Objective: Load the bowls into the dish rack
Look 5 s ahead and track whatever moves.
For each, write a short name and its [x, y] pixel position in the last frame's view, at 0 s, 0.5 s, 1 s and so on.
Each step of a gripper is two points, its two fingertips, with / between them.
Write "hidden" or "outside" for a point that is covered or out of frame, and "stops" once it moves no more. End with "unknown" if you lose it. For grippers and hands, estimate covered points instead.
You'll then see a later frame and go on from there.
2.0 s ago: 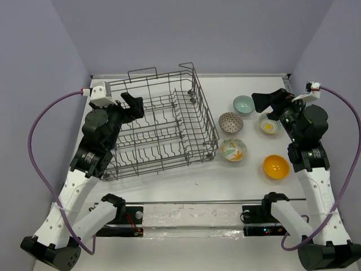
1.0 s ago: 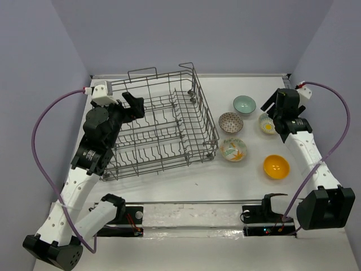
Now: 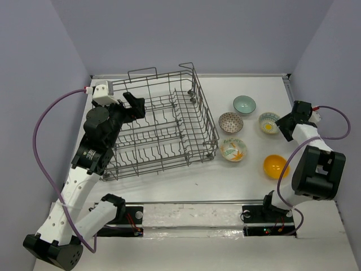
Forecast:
bowl with yellow sun centre and blue pattern: [270, 123] [270, 123] [269, 123] [268, 120] [275, 109] [263, 90] [214, 85] [188, 91] [178, 96] stops
robot's left gripper: [123, 101]/[143, 98] [121, 101]/[142, 98] [121, 101]/[141, 98] [121, 101]/[141, 98] [126, 102]/[146, 99] [138, 91]/[156, 89] [155, 86]/[172, 87] [162, 94]/[178, 94] [159, 95]/[170, 94] [162, 97]/[163, 97] [162, 96]/[163, 96]
robot's right gripper: [279, 126]/[285, 134] [277, 126]/[280, 131] [275, 129]/[277, 133] [275, 129]/[275, 129] [282, 117]/[282, 117] [270, 97]/[270, 97] [223, 86]/[223, 86] [200, 90]/[200, 90] [189, 93]/[189, 93] stops

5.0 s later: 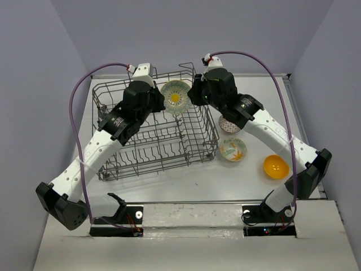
bowl with yellow sun centre and blue pattern: [176, 97] [168, 97] [143, 97] [123, 99] [104, 101] [102, 102] [105, 103] [106, 105] [108, 107] [111, 110] [111, 113]
robot's left gripper: [162, 96]/[163, 96] [154, 97]/[154, 97] [130, 99]/[130, 99] [100, 99]/[100, 99] [96, 102]/[96, 102] [97, 106]/[97, 106] [102, 101]/[102, 101] [104, 103]/[104, 103] [105, 104]/[106, 104] [110, 107]/[110, 107] [111, 108]/[112, 109]
robot's right gripper: [187, 93]/[189, 93] [182, 90]/[194, 88] [204, 87]/[219, 87] [201, 101]/[215, 100] [200, 101]/[214, 101] [200, 104]/[214, 103] stops

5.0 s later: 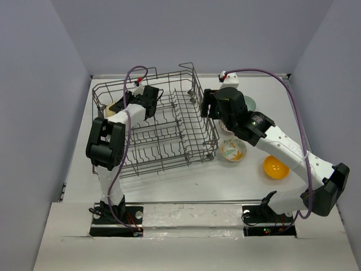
robot's left gripper: [110, 108]/[111, 109] [110, 106]/[114, 109] [107, 100]/[114, 103] [112, 88]/[124, 87] [123, 89]/[138, 87] [130, 95]/[145, 93] stops
robot's right gripper: [202, 104]/[216, 104] [202, 104]/[216, 104] [202, 104]/[216, 104] [206, 101]/[222, 101] [251, 88]/[265, 94] [238, 120]/[249, 124] [234, 121]/[245, 125] [235, 123]/[246, 128] [236, 125]/[243, 128] [238, 127]/[239, 128] [240, 126]/[240, 126]

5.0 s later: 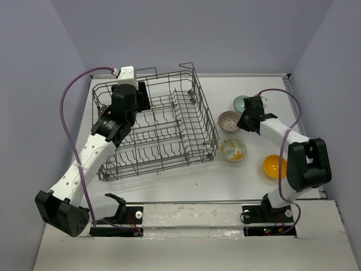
brown lattice-patterned bowl: [230, 121] [241, 95] [212, 92] [197, 94] [190, 97] [187, 97] [186, 98] [186, 102] hidden [118, 95] [115, 97]
robot's left gripper: [130, 97]/[145, 96] [133, 93]/[148, 91] [143, 81]/[158, 80] [154, 83]/[168, 83] [164, 93]/[177, 94] [170, 98]/[182, 99] [176, 97]/[176, 97] [172, 99]/[173, 99] [129, 86]/[129, 86] [111, 96]/[111, 96] [109, 97]/[109, 97]
robot's right gripper: [241, 125]/[241, 125] [253, 100]/[253, 100] [240, 82]/[240, 82] [210, 93]/[210, 93] [201, 95]/[201, 95] [199, 95]/[199, 95] [199, 95]/[199, 95] [195, 88]/[208, 88] [206, 96]/[220, 96] [204, 104]/[217, 103] [202, 106]/[215, 106]

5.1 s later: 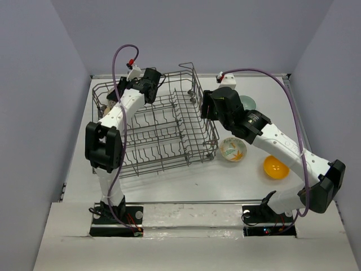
brown lattice-patterned bowl: [115, 98] [119, 99] [124, 101] [125, 103] [128, 107] [129, 109] [129, 110] [129, 111] [129, 112] [129, 112] hidden
robot's left gripper: [109, 97]/[109, 97] [114, 98]/[114, 98] [119, 101]/[119, 101] [122, 102]/[122, 102] [126, 103]/[128, 104] [125, 104]/[129, 106] [125, 103]/[130, 107] [124, 104]/[131, 108] [122, 102]/[130, 106] [127, 98]/[139, 101] [136, 93]/[152, 93]
robot's right gripper: [202, 107]/[215, 106] [202, 107]/[215, 106] [202, 107]/[215, 106] [202, 106]/[215, 106] [202, 106]/[215, 106] [202, 106]/[216, 106] [202, 106]/[216, 106] [202, 106]/[216, 106] [202, 106]/[216, 106] [207, 105]/[221, 104] [242, 111]/[257, 116]

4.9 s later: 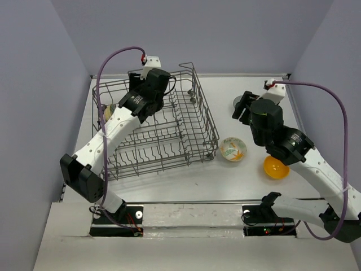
bowl with orange flower and green leaves: [233, 150] [233, 150] [232, 150] [232, 150] [233, 149] [237, 145] [249, 114] [218, 100] [198, 94] [194, 92] [194, 91]
robot's left gripper: [134, 91]/[150, 92] [137, 96]/[154, 97] [140, 98]/[156, 99] [140, 98]/[157, 99] [141, 98]/[157, 99] [142, 98]/[158, 99] [146, 94]/[163, 95] [154, 83]/[171, 84] [167, 84]/[183, 84] [175, 92]/[189, 92] [182, 94]/[187, 94]
robot's right gripper: [238, 103]/[253, 107] [243, 137]/[256, 141] [238, 155]/[248, 159] [237, 155]/[244, 158] [241, 155]/[242, 156] [248, 151]/[248, 151] [266, 117]/[266, 117] [232, 99]/[232, 99] [210, 92]/[210, 92] [206, 90]/[206, 90] [205, 90]/[205, 90]

